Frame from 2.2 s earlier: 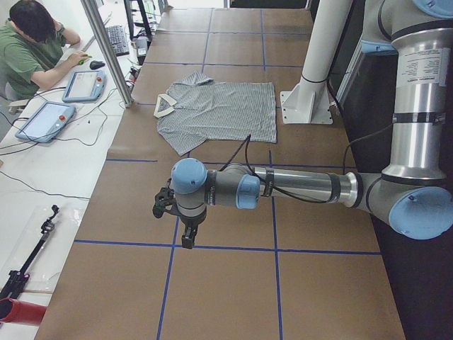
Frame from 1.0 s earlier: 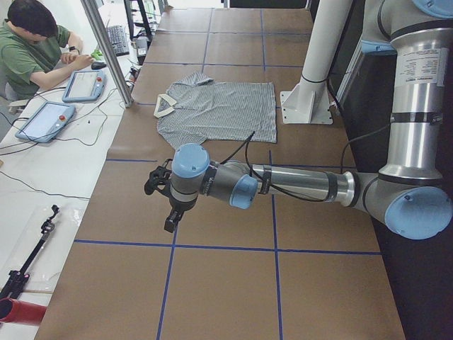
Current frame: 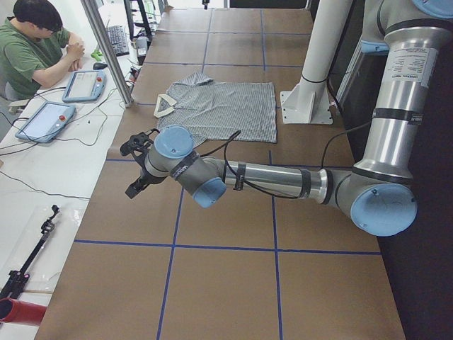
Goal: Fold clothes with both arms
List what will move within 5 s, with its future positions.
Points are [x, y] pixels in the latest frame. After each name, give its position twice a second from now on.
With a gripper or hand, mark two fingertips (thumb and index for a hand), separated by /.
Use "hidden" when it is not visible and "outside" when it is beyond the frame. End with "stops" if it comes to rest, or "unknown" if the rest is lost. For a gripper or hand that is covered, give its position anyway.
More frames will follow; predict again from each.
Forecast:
robot's right gripper: [206, 13]/[204, 8] [194, 37]/[195, 33] [192, 61]/[194, 56] [194, 69]/[196, 64] [196, 73]/[198, 68] [198, 75]/[199, 70] [198, 74]/[199, 72] [196, 74]/[196, 74] [189, 77]/[189, 77] [185, 85]/[185, 85] [188, 90]/[188, 90]

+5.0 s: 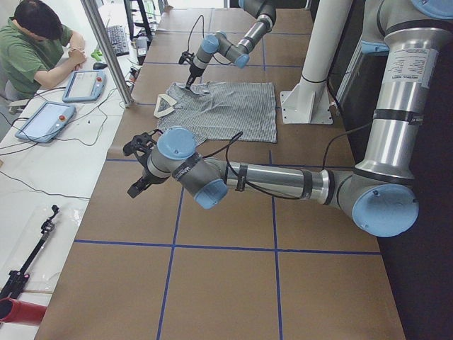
robot's left gripper: [135, 193]/[156, 176] [135, 193]/[156, 177] [140, 179]/[160, 165] [158, 158]/[168, 143] [170, 149]/[173, 138] [175, 153]/[177, 143] [178, 155]/[180, 147] stops
robot's right gripper: [187, 90]/[188, 89] [184, 90]/[187, 84] [175, 72]/[178, 64] [178, 46]/[178, 39] [185, 34]/[183, 28] stops

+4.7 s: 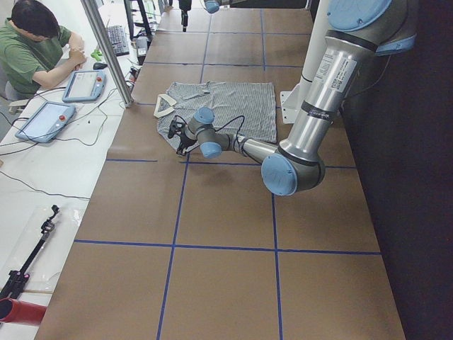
robot's left gripper: [179, 154]/[179, 151] [178, 156]/[180, 150] [178, 157]/[180, 151] [179, 157]/[180, 151] [179, 157]/[181, 151] [180, 152]/[180, 151] [183, 133]/[183, 133] [189, 119]/[189, 119] [187, 115]/[187, 115] [188, 113]/[189, 107] [197, 110]/[200, 97]
robot's right gripper: [185, 34]/[184, 28] [185, 34]/[184, 28] [186, 34]/[184, 28] [186, 34]/[184, 28] [186, 34]/[185, 28] [186, 34]/[185, 28] [186, 34]/[185, 28] [186, 34]/[185, 28] [186, 34]/[185, 28] [186, 34]/[185, 28] [197, 42]/[197, 37]

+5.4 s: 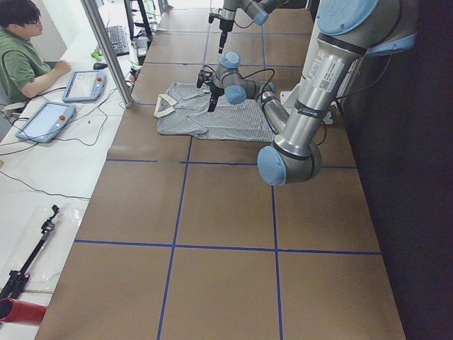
robot's left gripper: [210, 112]/[213, 98] [233, 118]/[235, 103] [259, 130]/[257, 117] [269, 140]/[267, 130] [271, 143]/[269, 134] [271, 142]/[270, 137] stops
robot's right gripper: [221, 55]/[223, 50] [250, 71]/[254, 66] [263, 77]/[266, 72] stops

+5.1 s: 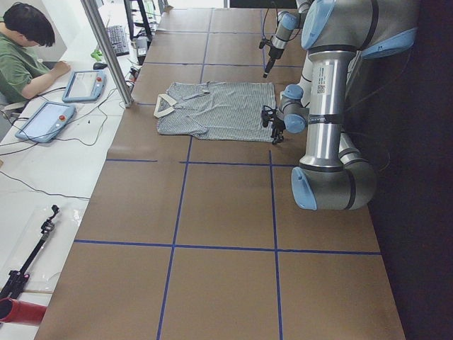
human hand on the left: [67, 63]/[71, 67] [67, 63]/[71, 67] [67, 63]/[71, 67] [67, 63]/[71, 67] [67, 63]/[71, 67] [50, 76]/[54, 80] [32, 90]/[35, 94] [33, 88]/[36, 92] [37, 84]/[39, 88] [41, 80]/[43, 83] [23, 91]/[25, 95]
robot's left gripper: [274, 144]/[273, 138] [274, 144]/[273, 138] [274, 140]/[274, 140] [274, 138]/[274, 137] [274, 137]/[274, 136] [274, 136]/[274, 136] [274, 136]/[274, 136] [281, 118]/[281, 117] [277, 87]/[276, 87] [241, 89]/[242, 89] [208, 97]/[208, 96]
robot's right gripper: [265, 79]/[268, 73] [265, 79]/[268, 73] [265, 79]/[268, 73] [267, 82]/[269, 76] [271, 86]/[272, 82] [271, 87]/[272, 84] [272, 86]/[272, 86] [272, 74]/[272, 74] [274, 46]/[274, 46] [251, 45]/[251, 45] [215, 51]/[216, 50]

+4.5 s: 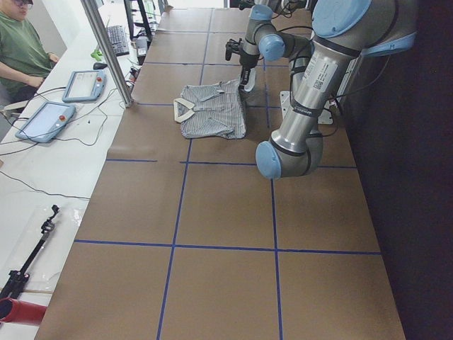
human hand on the left: [41, 79]/[43, 83] [22, 91]/[24, 95] [13, 98]/[16, 102] [14, 99]/[18, 103] [15, 100]/[20, 103] [40, 73]/[44, 78] [54, 61]/[58, 66] [64, 55]/[69, 59] [75, 49]/[80, 53] stops
human hand on the right: [54, 58]/[59, 62] [54, 58]/[58, 62] [54, 59]/[57, 63] [53, 61]/[56, 65] [52, 64]/[55, 67] [53, 60]/[58, 62] [53, 59]/[55, 62] [52, 58]/[51, 63] [50, 58]/[46, 64] [55, 58]/[51, 64] [58, 57]/[56, 64]
robot's left gripper: [239, 89]/[240, 89] [206, 98]/[206, 97] [190, 115]/[190, 115] [186, 130]/[186, 130] [187, 136]/[188, 133] [191, 134]/[198, 122] [219, 137]/[221, 123] [229, 136]/[229, 130] [234, 137]/[234, 130] [235, 138]/[235, 132] [234, 138]/[234, 136]
robot's right gripper: [249, 45]/[249, 45] [214, 51]/[214, 51] [191, 71]/[192, 70] [187, 79]/[187, 79] [186, 80]/[188, 77] [185, 71]/[188, 63] stops

